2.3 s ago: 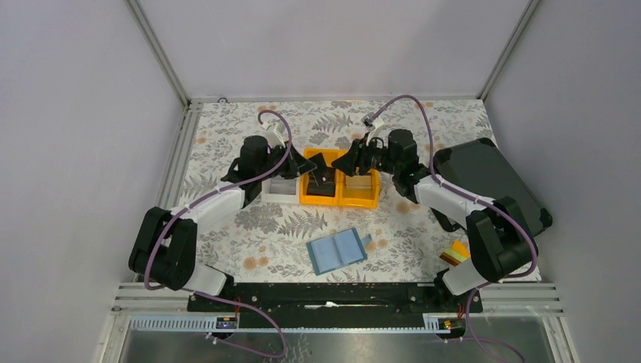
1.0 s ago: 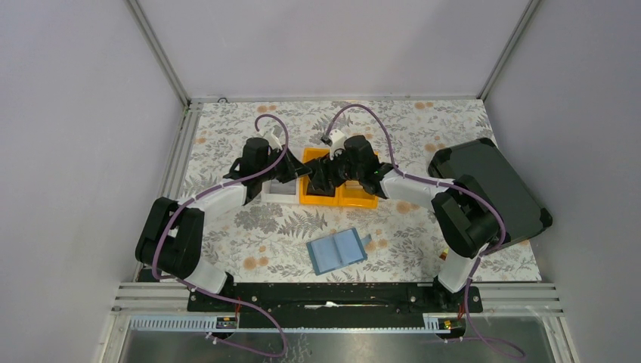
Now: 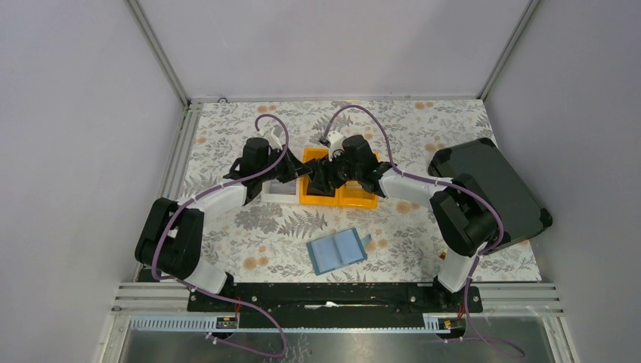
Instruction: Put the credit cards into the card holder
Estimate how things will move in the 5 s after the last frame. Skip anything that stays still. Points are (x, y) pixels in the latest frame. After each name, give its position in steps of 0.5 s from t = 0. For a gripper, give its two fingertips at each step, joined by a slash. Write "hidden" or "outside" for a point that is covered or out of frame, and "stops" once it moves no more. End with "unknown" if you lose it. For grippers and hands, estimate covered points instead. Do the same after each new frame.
robot's left gripper: (310, 170)/(311, 170) (309, 169)/(310, 169) (309, 170)/(310, 170) (309, 171)/(310, 171) (307, 172)/(312, 170) (304, 170)/(314, 167) (302, 167)/(310, 163) (298, 165)/(305, 160) (276, 169)/(291, 163) (251, 175)/(269, 167) (260, 172)/(268, 170)
robot's right gripper: (312, 185)/(323, 177) (312, 184)/(323, 176) (312, 185)/(324, 176) (311, 185)/(323, 176) (314, 183)/(326, 175) (316, 177)/(329, 170) (317, 178)/(328, 171) (319, 177)/(331, 170) (315, 176)/(327, 164) (316, 180)/(325, 165) (315, 182)/(322, 169)

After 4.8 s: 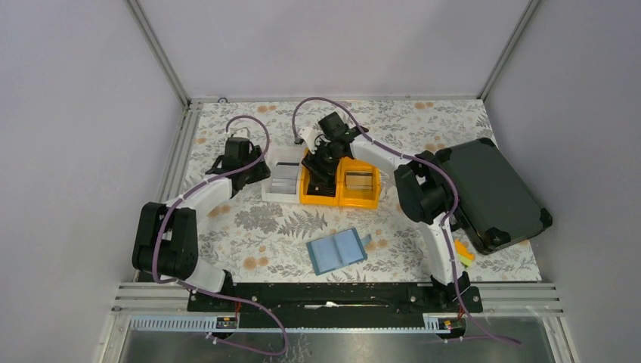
robot's left gripper: (258, 174)/(268, 171) (263, 169)/(267, 169) (263, 169)/(266, 169) (257, 171)/(270, 168) (263, 167)/(277, 158) (307, 193)/(314, 186) (302, 194)/(308, 187) (302, 198)/(307, 193) stops
robot's right gripper: (315, 181)/(323, 167) (315, 183)/(320, 172) (313, 188)/(316, 182) (313, 192)/(318, 184) stops

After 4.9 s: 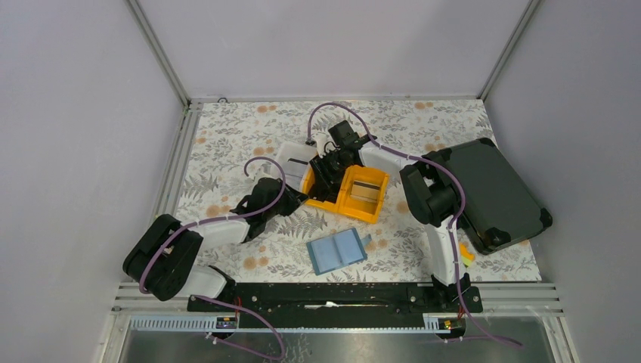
black credit card: (322, 190) (322, 190) (322, 189) (322, 186) (325, 179) (332, 192) (336, 203) (339, 208) (343, 216) (343, 227) (343, 239)
robot's left gripper: (306, 198)/(308, 196) (307, 196)/(307, 196) (307, 192)/(307, 191) (307, 185)/(308, 185) (311, 178)/(311, 178) (318, 189)/(318, 189) (322, 196)/(323, 196) (318, 193)/(324, 196) (295, 202)/(312, 201) (294, 243)/(311, 235) (301, 244)/(313, 238)
robot's right gripper: (316, 190)/(323, 184) (316, 190)/(323, 184) (318, 187)/(326, 179) (322, 160)/(336, 151) (336, 167)/(348, 154) (335, 180)/(339, 167) (330, 201)/(331, 195) (331, 200)/(331, 200) (339, 215)/(339, 215) (342, 228)/(342, 228) (344, 234)/(344, 234)

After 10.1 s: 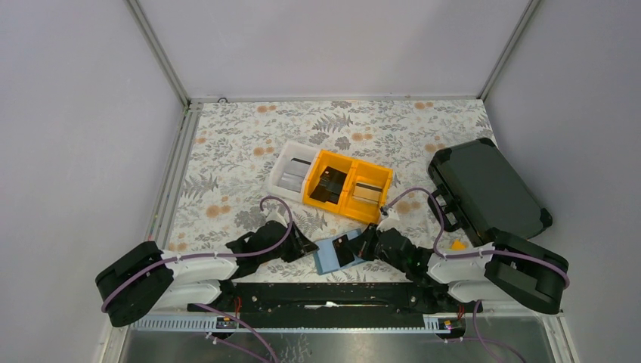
black credit card: (344, 250) (342, 250) (343, 251) (340, 251) (335, 251) (335, 253) (334, 253) stops
robot's left gripper: (312, 251)/(317, 248) (313, 250)/(316, 249) (313, 250)/(316, 249) (313, 251)/(316, 250) (313, 252)/(315, 251) (311, 253)/(313, 252) (311, 253)/(313, 252) (311, 253)/(313, 252) (288, 242)/(311, 234) (239, 191)/(267, 183) (228, 189)/(256, 182)
robot's right gripper: (346, 243)/(346, 243) (343, 243)/(343, 243) (342, 245)/(346, 245) (341, 244)/(349, 244) (327, 244)/(337, 243) (333, 244)/(344, 242) (334, 250)/(342, 248) (327, 253)/(337, 250) (322, 227)/(340, 219) (309, 208)/(323, 194) (310, 207)/(320, 195)

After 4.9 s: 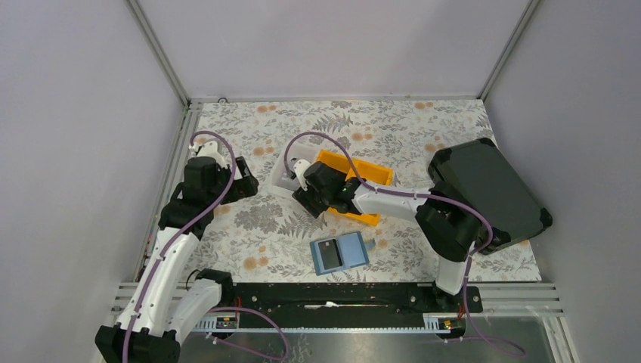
black credit card: hidden hidden hidden hidden (319, 227) (317, 235) (312, 245) (319, 245) (326, 246) (331, 249) (333, 252)
robot's left gripper: (228, 189)/(256, 181) (229, 189)/(257, 182) (233, 189)/(260, 182) (271, 189)/(292, 194) (297, 211)/(312, 223) (320, 233)/(321, 234) (316, 240)/(317, 240) (322, 242)/(323, 242) (330, 245)/(330, 245) (334, 247)/(334, 246) (335, 249)/(335, 248)
robot's right gripper: (309, 207)/(320, 193) (312, 202)/(317, 196) (318, 189)/(318, 189) (327, 170)/(327, 170) (323, 211)/(323, 211) (321, 223)/(321, 223) (341, 216)/(352, 209) (363, 227)/(375, 225) (369, 235)/(375, 234) stops

